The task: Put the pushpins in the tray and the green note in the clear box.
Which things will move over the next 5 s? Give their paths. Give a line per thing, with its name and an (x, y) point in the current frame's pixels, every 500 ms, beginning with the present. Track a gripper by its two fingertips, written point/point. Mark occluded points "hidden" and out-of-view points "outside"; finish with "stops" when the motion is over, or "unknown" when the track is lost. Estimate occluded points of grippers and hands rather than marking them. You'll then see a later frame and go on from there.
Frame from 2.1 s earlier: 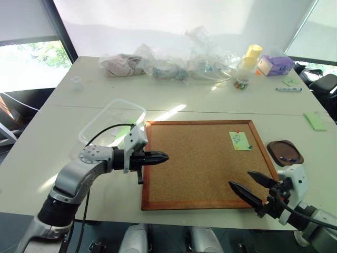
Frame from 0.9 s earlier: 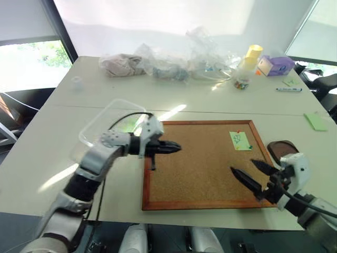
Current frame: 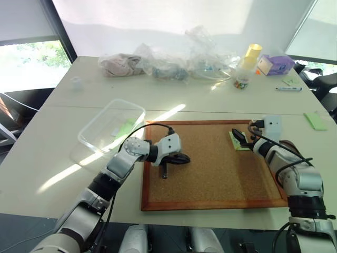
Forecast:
right gripper: (232, 129)/(251, 125) (237, 129)/(240, 128) (238, 128)/(241, 128) (257, 122)/(260, 121) (274, 134)/(281, 134) (278, 143)/(291, 142) (276, 145)/(293, 145) (266, 140)/(289, 140) (243, 141)/(266, 140) (244, 143)/(259, 143) (251, 143)/(254, 142)

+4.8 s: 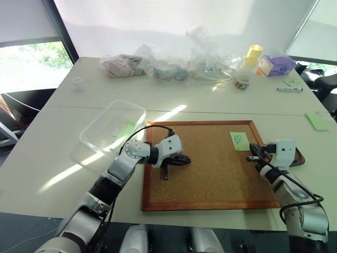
green pushpin: (251, 147) hidden hidden hidden hidden hidden hidden (292, 157) stops
right gripper: (250, 144)/(253, 144) (253, 140)/(256, 140) (254, 140)/(257, 140) (266, 138)/(269, 137) (289, 148)/(291, 147) (277, 145)/(291, 144) (271, 140)/(293, 141) (246, 142)/(269, 141) (232, 146)/(244, 145) (234, 147)/(238, 146) (236, 145)/(239, 144)

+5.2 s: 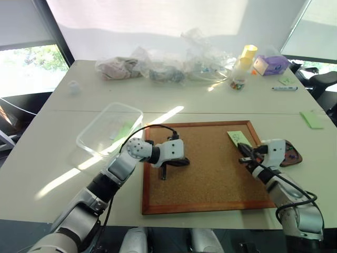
green pushpin: (292, 157) (294, 158) (297, 159) (300, 161) (300, 160) (301, 161) hidden hidden hidden hidden hidden
green note with writing: (240, 140) (243, 129) (241, 124) (238, 118) (234, 121) (225, 127) (218, 126) (218, 140) (220, 143) (220, 142) (168, 89)
left gripper: (190, 163)/(189, 161) (198, 145)/(198, 143) (210, 122)/(210, 120) (228, 112)/(222, 110) (231, 116)/(227, 115) (225, 123)/(223, 122) (219, 123)/(218, 121) (220, 137)/(219, 136) (222, 140)/(221, 138) (222, 139)/(221, 138) (168, 87)/(167, 85)
right gripper: (237, 143)/(241, 143) (241, 134)/(244, 133) (239, 129)/(242, 129) (235, 125)/(239, 123) (231, 125)/(234, 124) (241, 124)/(244, 123) (283, 130)/(286, 129) (292, 152)/(297, 150) (284, 151)/(299, 149) (279, 150)/(300, 148) (234, 132)/(256, 123)

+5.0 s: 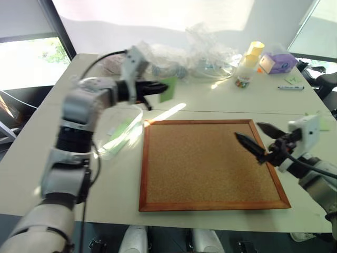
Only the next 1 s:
green note with writing: (168, 89) (123, 120) (122, 128)
left gripper: (168, 87)/(167, 85) (126, 118)/(123, 115) (125, 124)/(119, 114)
right gripper: (234, 132)/(256, 123) (190, 150)/(206, 134) (191, 150)/(208, 135)

